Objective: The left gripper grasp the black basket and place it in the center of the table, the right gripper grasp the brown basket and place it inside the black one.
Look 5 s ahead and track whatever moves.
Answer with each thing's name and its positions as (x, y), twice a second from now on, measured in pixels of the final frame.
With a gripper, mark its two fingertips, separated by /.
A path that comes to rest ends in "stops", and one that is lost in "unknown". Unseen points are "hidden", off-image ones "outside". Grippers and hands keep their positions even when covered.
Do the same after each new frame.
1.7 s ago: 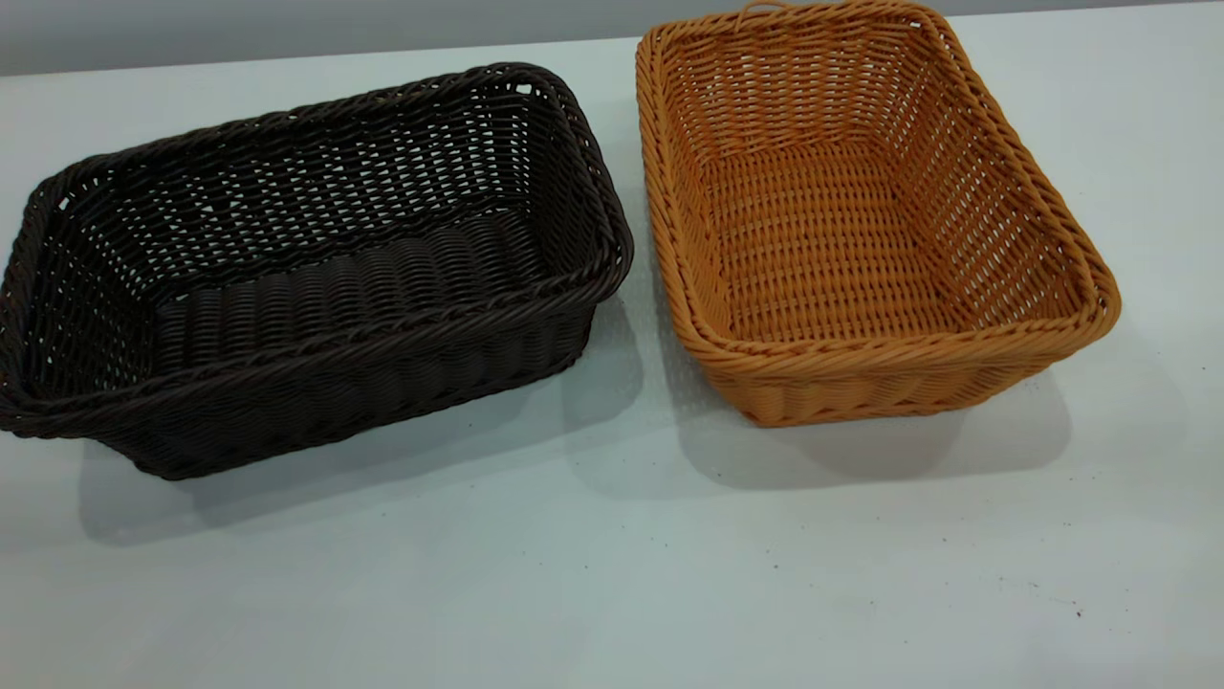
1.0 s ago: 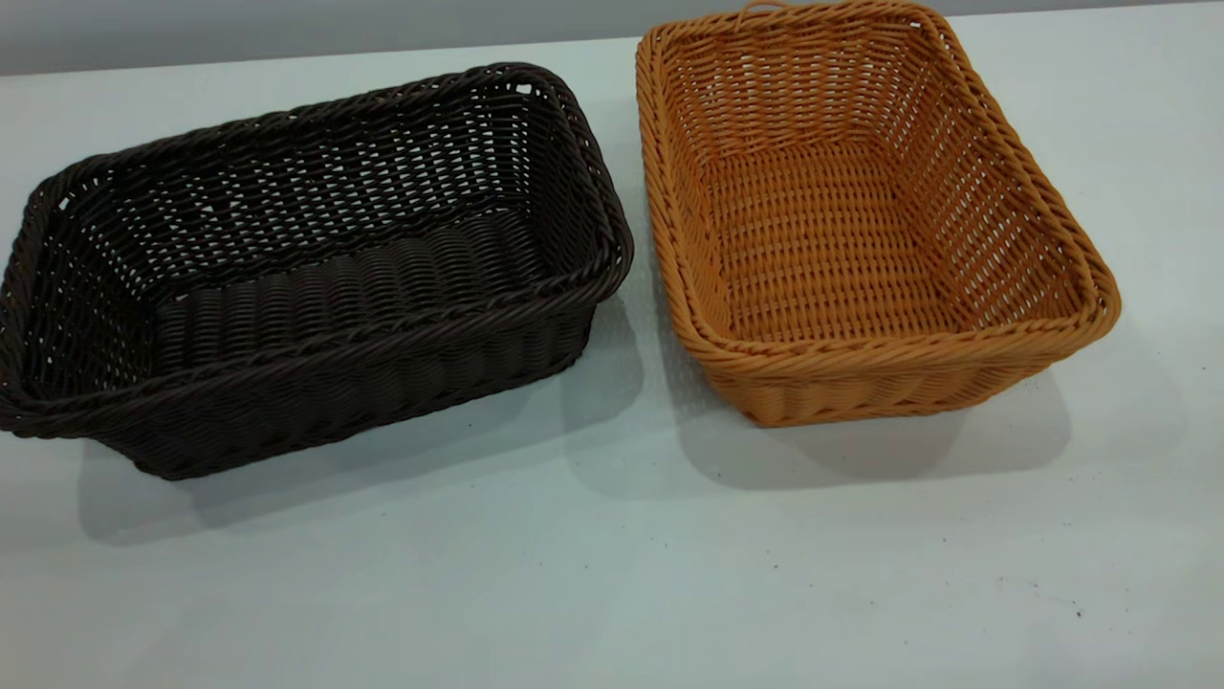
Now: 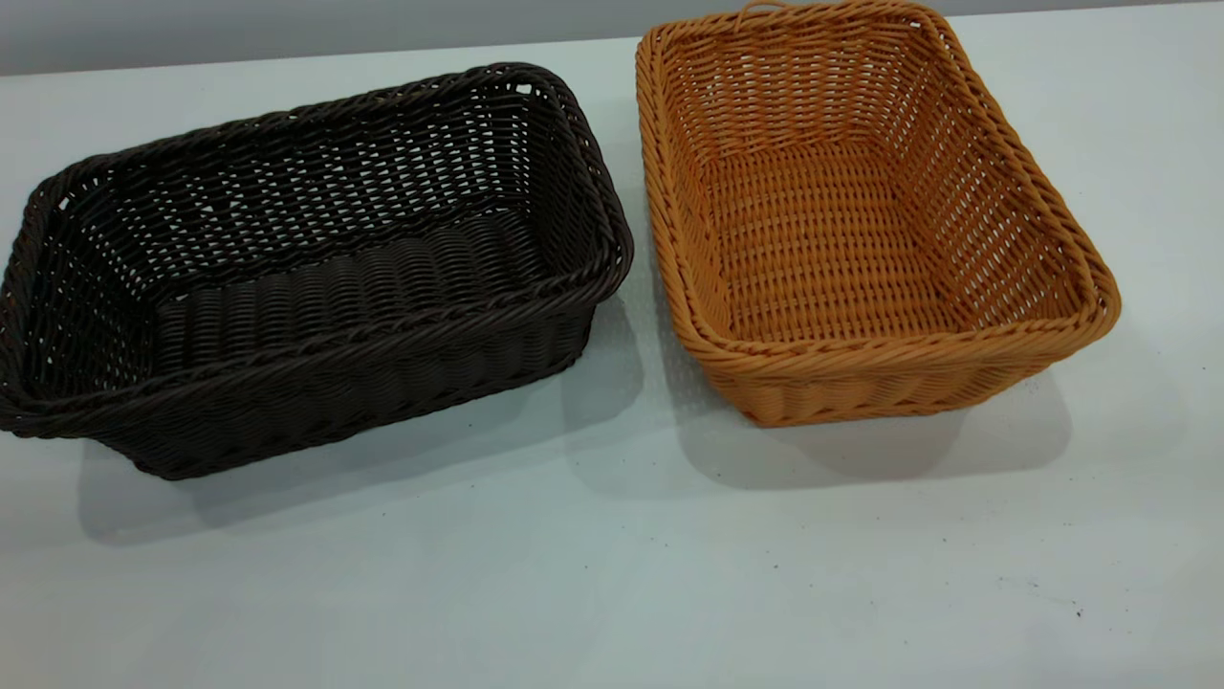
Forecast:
right gripper: outside outside outside outside (1147, 0)/(1161, 23) (908, 112)/(933, 229) (836, 208)/(864, 327) (801, 281)/(831, 388) (787, 307)/(820, 409) (781, 300)/(817, 396) (807, 334)/(842, 429)

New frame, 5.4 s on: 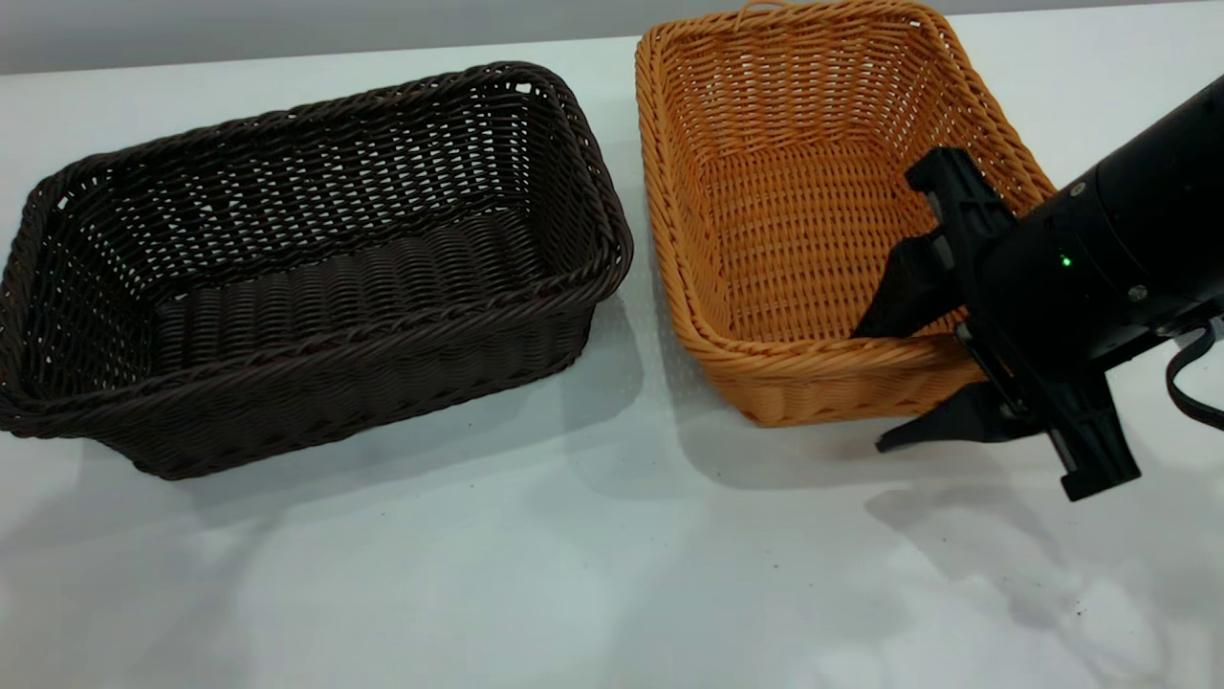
brown wicker basket: (861, 214) (860, 215) (874, 197) (946, 95) (983, 8) hidden hidden hidden hidden hidden hidden
left gripper: outside outside outside outside outside (185, 201)/(157, 235) (212, 256)/(184, 288) (228, 264)/(222, 311) (269, 276)/(280, 340) (322, 327)/(329, 385) (343, 363)/(363, 394)
right gripper: (847, 346)/(878, 446) (847, 347)/(875, 440) (898, 327)/(901, 378) (1006, 178)/(1005, 224) (1056, 50)/(1056, 96) outside outside outside outside outside outside

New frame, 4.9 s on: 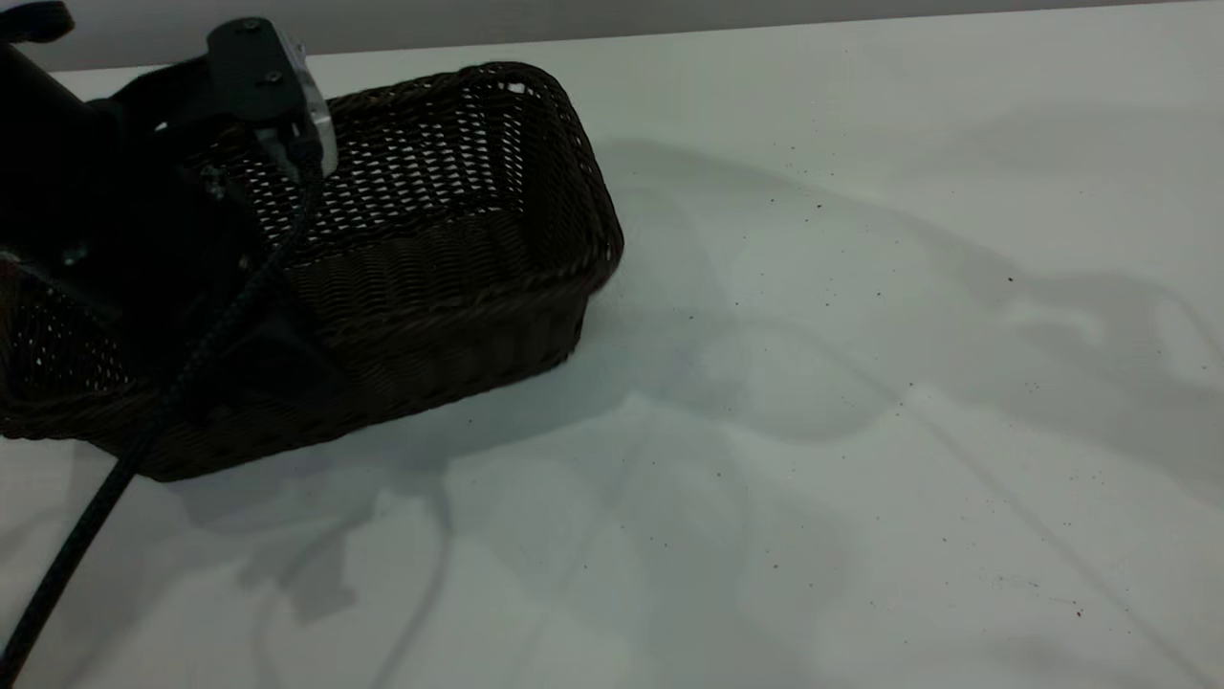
black wicker basket: (308, 268) (347, 311) (428, 349) (444, 355) (453, 360) stops
brown wicker basket: hidden hidden hidden hidden hidden hidden hidden hidden (736, 0) (553, 24) (441, 86)
left gripper: (329, 356)/(348, 387) (389, 387)/(410, 420) (437, 460)/(457, 495) (449, 472)/(467, 512) (462, 461)/(479, 517) (475, 425)/(494, 509) (500, 270)/(524, 369) (520, 111)/(551, 211) outside outside outside
right gripper: outside outside outside outside outside outside outside outside outside (834, 27)/(884, 15) (793, 77)/(844, 66)

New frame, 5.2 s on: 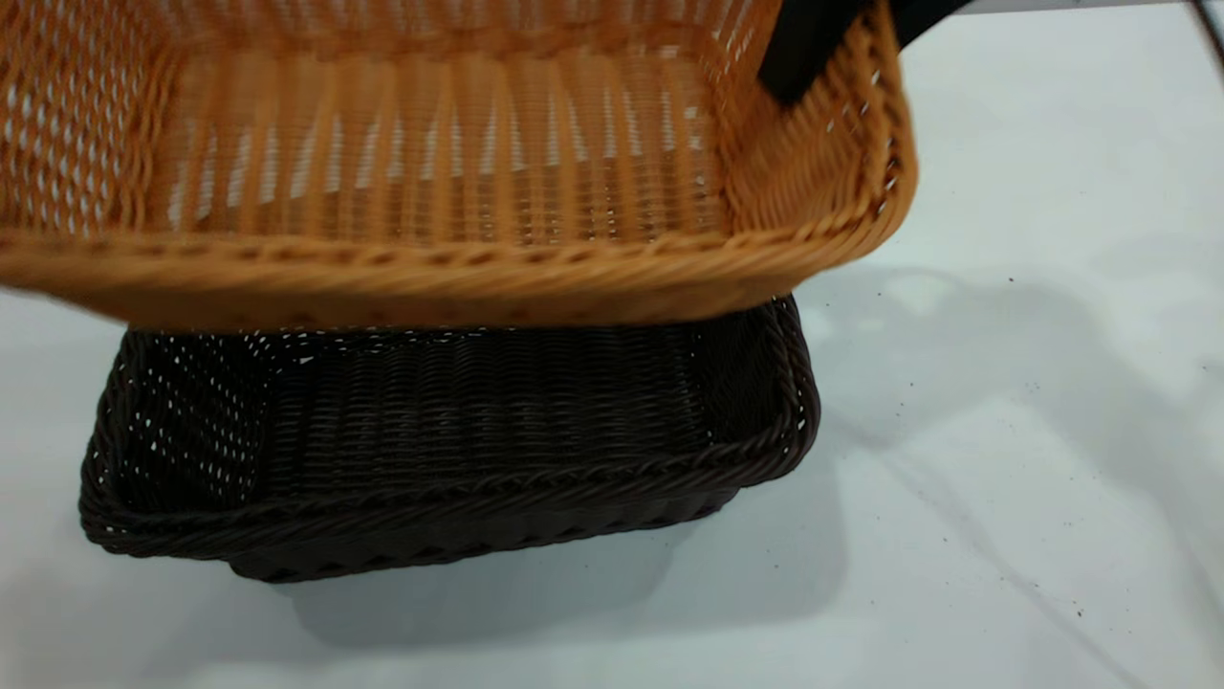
brown wicker basket: (425, 109) (422, 196) (425, 226) (429, 260) (435, 288) (434, 293) stops
right gripper: (775, 99)/(826, 88) (748, 195)/(799, 186) (739, 230)/(788, 221) (736, 268)/(784, 256) (736, 295)/(783, 283) (704, 279)/(795, 277) (681, 225)/(817, 239) (740, 85)/(858, 116) outside outside outside

